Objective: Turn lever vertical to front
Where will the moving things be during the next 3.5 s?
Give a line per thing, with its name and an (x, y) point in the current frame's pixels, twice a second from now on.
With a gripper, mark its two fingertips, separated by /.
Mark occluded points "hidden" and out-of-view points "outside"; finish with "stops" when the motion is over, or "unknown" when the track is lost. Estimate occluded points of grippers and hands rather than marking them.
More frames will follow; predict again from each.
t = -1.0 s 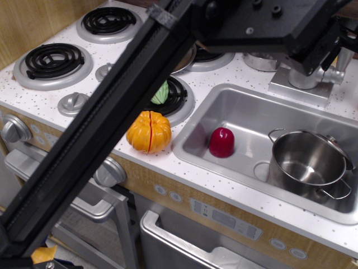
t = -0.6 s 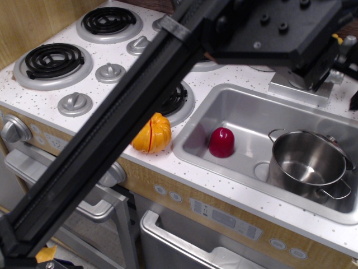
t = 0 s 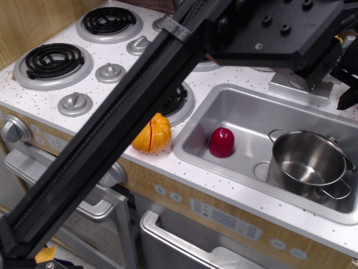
silver faucet lever: (342, 62) (342, 62) (342, 62) hidden (342, 62) (341, 64) (337, 75) (335, 80)
black robot gripper: (338, 109)/(342, 109) (340, 106)/(344, 106) outside outside outside outside (332, 77)/(348, 85) (328, 88)/(344, 95)

